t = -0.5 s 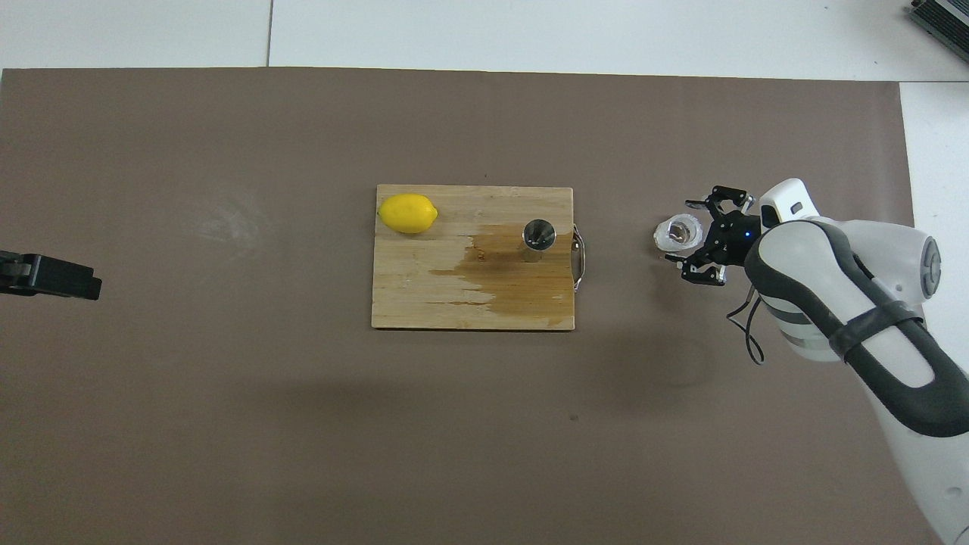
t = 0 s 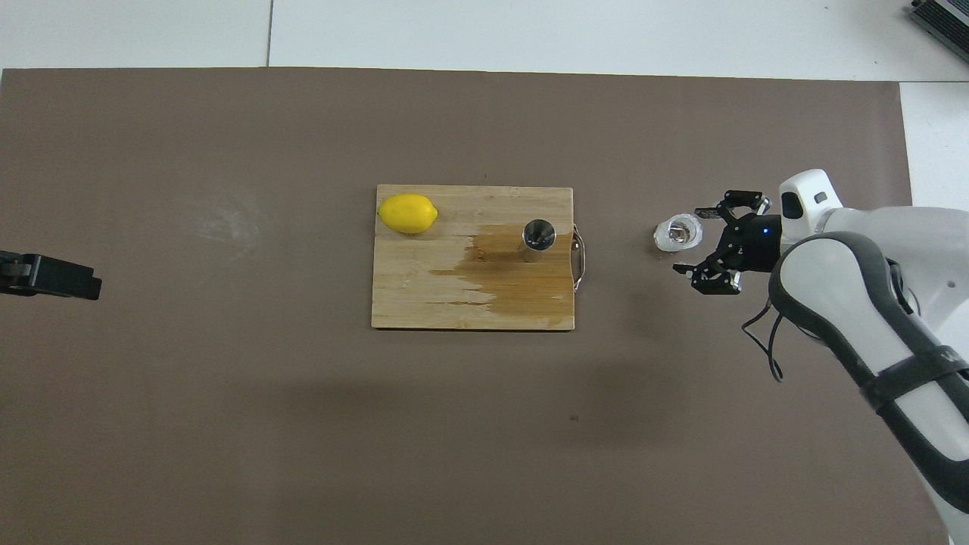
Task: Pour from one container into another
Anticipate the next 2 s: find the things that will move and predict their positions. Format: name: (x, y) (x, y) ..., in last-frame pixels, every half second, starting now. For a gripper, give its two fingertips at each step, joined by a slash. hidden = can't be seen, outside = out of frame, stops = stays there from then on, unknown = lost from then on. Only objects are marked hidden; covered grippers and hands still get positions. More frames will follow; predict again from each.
robot's right gripper: (698, 215)/(679, 266) (767, 244)/(732, 287) (822, 262)/(768, 290) (881, 267)/(814, 288) (925, 300)/(845, 304)

